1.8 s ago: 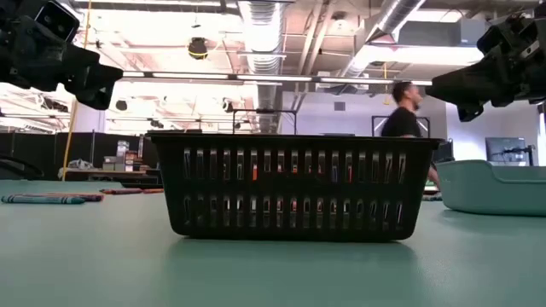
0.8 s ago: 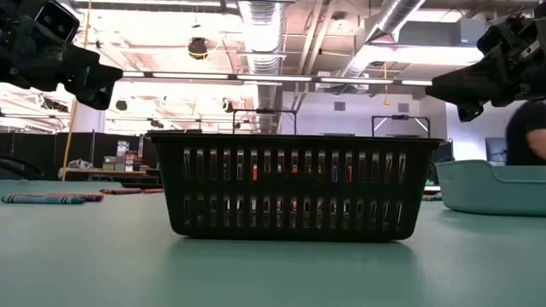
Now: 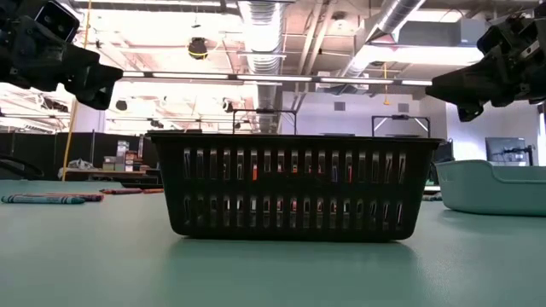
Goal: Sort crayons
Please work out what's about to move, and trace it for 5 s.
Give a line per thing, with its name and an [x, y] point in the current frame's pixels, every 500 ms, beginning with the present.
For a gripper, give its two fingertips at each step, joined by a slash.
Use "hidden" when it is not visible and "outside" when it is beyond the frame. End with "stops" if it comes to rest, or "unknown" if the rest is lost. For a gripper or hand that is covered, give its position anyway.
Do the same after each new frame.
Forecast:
robot's left gripper: [119, 74]/[98, 61] [119, 74]/[98, 61] [119, 74]/[98, 61] [118, 75]/[98, 58] [129, 77]/[117, 58] [154, 75]/[149, 63] [178, 108]/[178, 106] [188, 120]/[189, 120] [192, 124]/[193, 122] [190, 129]/[192, 125] [190, 129]/[192, 125]
robot's right gripper: [433, 85]/[426, 92] [433, 85]/[426, 92] [433, 84]/[426, 92] [432, 83]/[426, 91] [426, 81]/[422, 88] [410, 96]/[410, 100] [393, 140]/[398, 140] [394, 165]/[400, 165] [408, 179]/[419, 178] [419, 203]/[427, 199] [431, 199]/[433, 199]

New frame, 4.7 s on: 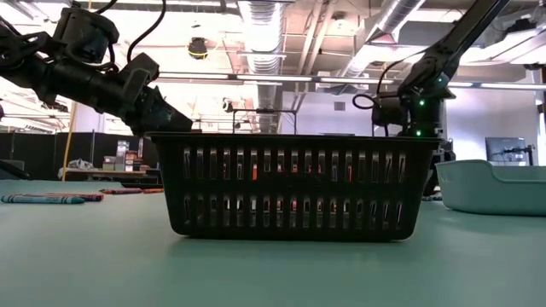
blue crayon: [432, 198] [427, 198] hidden [462, 153] [484, 150] hidden hidden hidden hidden hidden hidden
robot's left gripper: [190, 130]/[192, 125] [189, 132]/[191, 127] [189, 133]/[190, 129] [185, 140]/[187, 136] [185, 141]/[187, 136] [183, 145]/[185, 140] [182, 147]/[183, 142] [174, 152]/[175, 147] [112, 165]/[111, 158] [106, 157]/[100, 154] [96, 173]/[84, 173]
robot's right gripper: [421, 201]/[428, 199] [431, 199]/[431, 199] [425, 179]/[426, 179] [458, 155]/[458, 155] [536, 146]/[536, 146] outside outside [473, 96]/[466, 99] [363, 54]/[360, 56] [317, 76]/[314, 76] [300, 58]/[299, 57]

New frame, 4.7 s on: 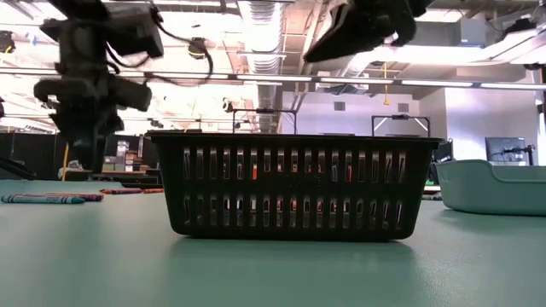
red crayon: [73, 196] [73, 196] [73, 196] [73, 196] [91, 188] [179, 147] [266, 107] hidden hidden hidden hidden
robot's left gripper: [97, 172]/[89, 170] [98, 171]/[84, 173] [94, 186]/[80, 188] [85, 198]/[71, 200] [81, 201]/[79, 201] [158, 169]/[157, 169] [271, 105]/[271, 106] [281, 145]/[281, 145] [289, 153]/[289, 154] [290, 152]/[290, 152] [279, 139]/[279, 140]
robot's right gripper: [306, 60]/[304, 59] [301, 67]/[300, 66] [312, 96]/[310, 95] [309, 92]/[308, 91] [309, 93]/[308, 91] [309, 93]/[308, 92] [310, 94]/[308, 92] [323, 113]/[322, 110] [356, 125]/[355, 122] [357, 92]/[357, 90] [355, 82]/[355, 81]

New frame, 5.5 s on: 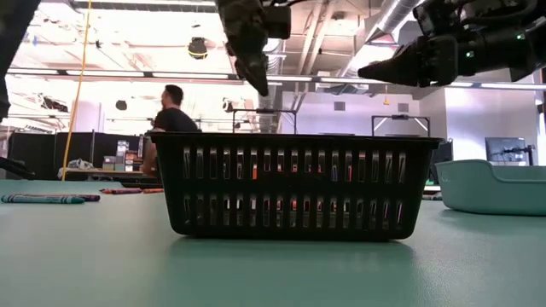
robot's left gripper: [265, 95]/[264, 88] [116, 102]/[113, 85] outside outside outside outside outside outside outside outside outside
robot's right gripper: [359, 72]/[358, 72] [367, 57]/[364, 57] [364, 55]/[362, 55] [364, 56]/[362, 57] [365, 58]/[362, 59] [365, 60]/[363, 61] stops

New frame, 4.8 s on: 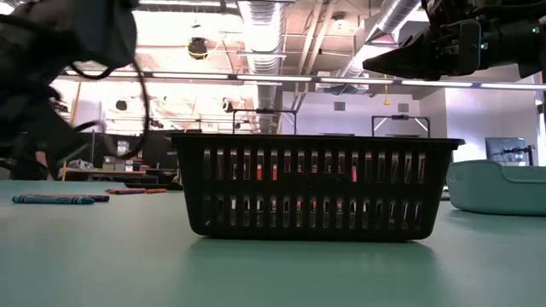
light blue crayon: hidden [53, 144] [233, 129] [413, 114] [481, 128] [470, 158] hidden hidden hidden hidden hidden
robot's left gripper: outside [99, 136]/[98, 136] [354, 19]/[354, 17] [433, 65]/[434, 64] [481, 91]/[482, 90] [466, 104]/[473, 102] [321, 108]/[322, 106] [198, 98]/[194, 92] [52, 151]/[43, 133] outside outside
robot's right gripper: [365, 63]/[363, 63] [365, 63]/[363, 64] [373, 65]/[373, 65] [414, 54]/[416, 53] [417, 56]/[419, 55] [416, 56]/[418, 55] [412, 65]/[413, 65] [409, 57]/[409, 58] [403, 50]/[402, 51] [396, 62]/[396, 62] [394, 52]/[394, 53]

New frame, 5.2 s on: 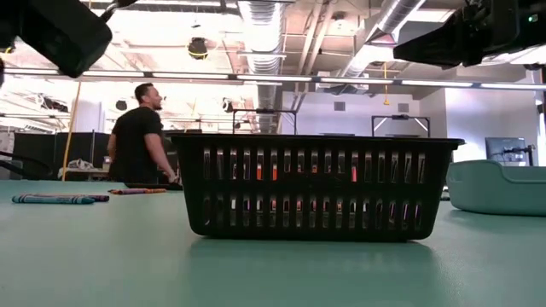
orange crayon: hidden hidden hidden hidden hidden hidden hidden [193, 125] [277, 113] hidden hidden
robot's left gripper: outside outside outside outside outside outside outside [221, 120]/[222, 120] [290, 113]/[290, 112] [292, 152]/[292, 152] [275, 133]/[275, 136]
robot's right gripper: [395, 51]/[394, 53] [396, 54]/[395, 55] [396, 55]/[395, 57] [396, 56]/[395, 57] [396, 56]/[395, 57] [396, 56]/[395, 57] [396, 55]/[395, 57] [396, 54]/[395, 56] [396, 55]/[395, 57] [398, 66]/[397, 67] [398, 66]/[397, 67]

